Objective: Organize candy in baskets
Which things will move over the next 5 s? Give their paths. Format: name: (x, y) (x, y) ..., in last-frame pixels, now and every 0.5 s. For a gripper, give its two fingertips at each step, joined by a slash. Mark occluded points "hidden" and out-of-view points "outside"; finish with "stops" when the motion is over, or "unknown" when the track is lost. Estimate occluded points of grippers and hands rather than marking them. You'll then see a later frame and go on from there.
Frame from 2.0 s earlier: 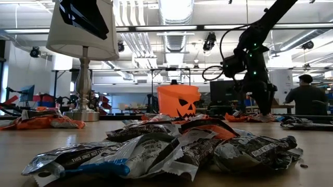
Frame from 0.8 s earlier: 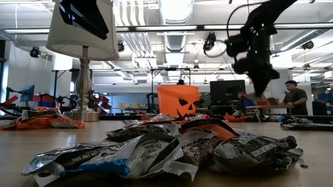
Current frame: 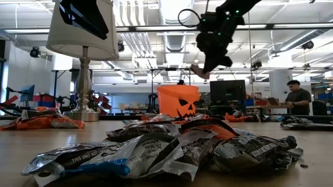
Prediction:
orange and white wrapped candy: (200, 72) (185, 74) hidden hidden hidden hidden hidden hidden hidden hidden hidden
brown wrapped candy bar: (41, 114) (41, 114) (41, 114) (41, 114) (41, 114) (41, 114) (41, 114) (41, 114) (41, 114) (41, 112) (48, 100)
robot's left gripper: (106, 38)/(107, 34) (96, 46)/(97, 43) (81, 53)/(81, 51) (70, 57)/(69, 56) (42, 84)/(43, 84) (33, 101)/(36, 101) (35, 103)/(37, 104) (42, 107)/(44, 108) (38, 113)/(39, 114) (38, 115)/(38, 115) (45, 96)/(45, 96)
robot's right gripper: (204, 74)/(204, 74) (189, 77)/(189, 77) (186, 76)/(187, 77) (181, 72)/(184, 76) (181, 70)/(184, 74) (184, 65)/(188, 69) (187, 52)/(191, 58) stops

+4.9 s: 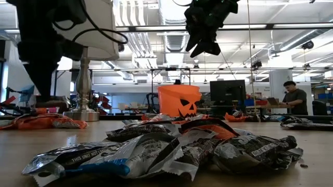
brown wrapped candy bar: (50, 103) (32, 83) (4, 44) hidden hidden hidden hidden hidden hidden hidden hidden
robot's left gripper: (47, 99)/(47, 99) (28, 77)/(28, 77) outside outside outside outside outside outside outside stops
robot's right gripper: (188, 51)/(191, 56) (193, 54)/(197, 59) (195, 54)/(199, 59) (193, 50)/(197, 56) (191, 39)/(195, 46) (192, 24)/(197, 36) (198, 21)/(199, 34) (190, 52)/(190, 60) (196, 100)/(193, 103) (194, 103)/(191, 107) (193, 113)/(191, 115)

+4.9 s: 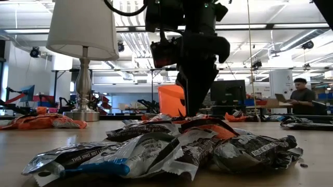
red-orange wrapped candy bar: (188, 125) (188, 125) (188, 125) (188, 124) (183, 93) (180, 76) (180, 76) (179, 73) (177, 70) hidden hidden
robot's left gripper: outside outside outside outside outside outside outside outside outside outside (11, 23)/(5, 15)
robot's right gripper: (193, 113)/(191, 115) (197, 117)/(196, 118) (201, 125)/(200, 126) (202, 128)/(202, 128) (202, 97)/(202, 97) (189, 72)/(189, 72) (189, 82)/(189, 82) (193, 83)/(193, 83) (180, 69)/(180, 69) (181, 70)/(182, 71) (202, 47)/(204, 50)

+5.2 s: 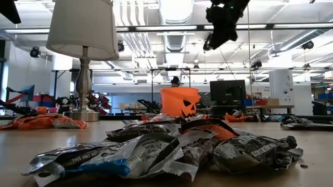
robot's left gripper: (16, 22)/(12, 15) (28, 21)/(26, 14) (29, 21)/(27, 14) (30, 21)/(27, 14) (30, 21)/(27, 14) (33, 26)/(31, 20) (59, 50)/(57, 48) (61, 87)/(59, 83) (68, 104)/(62, 103) (64, 121)/(59, 121) (75, 113)/(72, 114)
robot's right gripper: (212, 47)/(214, 50) (225, 58)/(228, 60) (217, 52)/(216, 57) (207, 59)/(203, 63) (171, 59)/(168, 63) (144, 51)/(143, 56) (149, 42)/(148, 48) (156, 41)/(155, 48) (171, 26)/(170, 33) outside/(191, 2) outside/(201, 7)

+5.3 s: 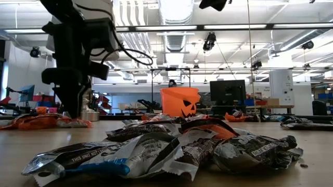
orange and white wrapped candy: (74, 123) (75, 121) (76, 119) (88, 100) (114, 62) (135, 38) (141, 34) (143, 34) (150, 22) stops
robot's left gripper: (78, 118)/(75, 119) (76, 121)/(73, 120) (75, 126)/(73, 126) (84, 104)/(84, 104) (119, 54)/(119, 54) (137, 35)/(137, 35) (144, 35)/(144, 35) (145, 33)/(145, 33) (153, 20)/(153, 20) stops
robot's right gripper: outside/(202, 8) (205, 0)/(203, 8) (205, 0)/(203, 8) (205, 0)/(203, 8) outside/(231, 6) outside (163, 1)/(167, 10) (161, 14)/(166, 22) (159, 12)/(164, 21) (158, 11)/(162, 18) (160, 15)/(160, 15)

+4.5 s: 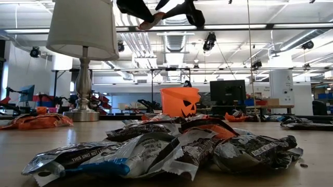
orange and white wrapped candy: (151, 22) (151, 22) (158, 30) (165, 38) (180, 56) (188, 67) (187, 78) hidden hidden hidden hidden
robot's left gripper: (153, 21)/(153, 21) (154, 21)/(154, 21) (150, 26)/(150, 24) (138, 30)/(138, 28) (126, 37)/(124, 36) (115, 43)/(113, 42) (113, 47)/(111, 47) stops
robot's right gripper: (158, 11)/(162, 18) (160, 15)/(160, 15) (161, 17)/(161, 17) (172, 32)/(172, 32) (185, 49)/(185, 49) (193, 60)/(193, 60) (188, 75)/(188, 75) (185, 73)/(187, 75) (179, 46)/(181, 50) (180, 32)/(180, 37) (180, 35)/(179, 39)

